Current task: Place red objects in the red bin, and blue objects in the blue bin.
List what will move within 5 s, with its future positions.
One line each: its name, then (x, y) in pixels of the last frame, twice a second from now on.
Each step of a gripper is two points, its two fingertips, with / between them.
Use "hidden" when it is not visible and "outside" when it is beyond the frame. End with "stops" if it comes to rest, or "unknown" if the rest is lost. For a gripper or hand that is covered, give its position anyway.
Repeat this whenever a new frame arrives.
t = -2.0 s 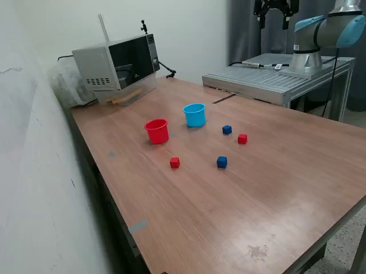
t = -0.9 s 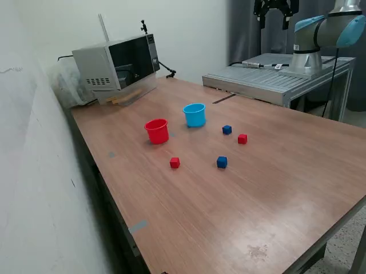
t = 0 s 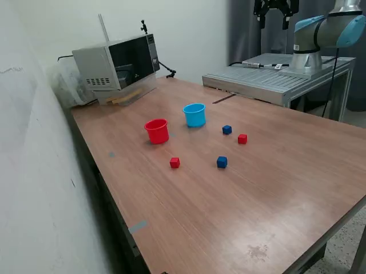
gripper: (263, 28)/(284, 29) (263, 28)/(284, 29) (263, 28)/(285, 29) (262, 27)/(283, 28) (258, 24)/(280, 24) (256, 15)/(277, 15) (255, 6)/(276, 5) stops

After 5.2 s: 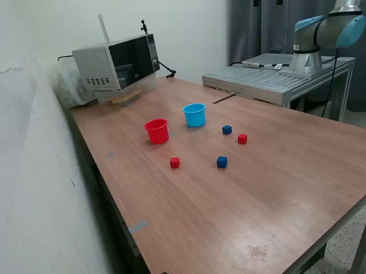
gripper: (257, 6)/(279, 4) (257, 6)/(279, 5) (257, 10)/(279, 9) (251, 29)/(272, 30) (239, 54)/(259, 57) (230, 79)/(249, 84) (221, 95)/(236, 100) (218, 105)/(231, 111) (220, 108)/(234, 114) (233, 110)/(251, 116) (236, 110)/(256, 115)

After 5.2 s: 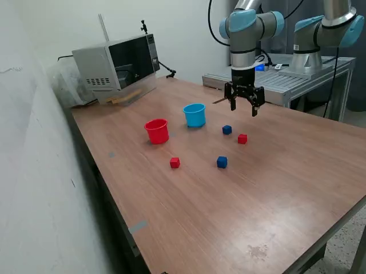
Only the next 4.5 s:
gripper: (234, 110)/(254, 115) (229, 112)/(248, 118) (226, 115)/(245, 121) (220, 116)/(237, 122) (215, 116)/(230, 123) (216, 117)/(232, 124) (220, 118)/(236, 124) (221, 119)/(237, 125) stops

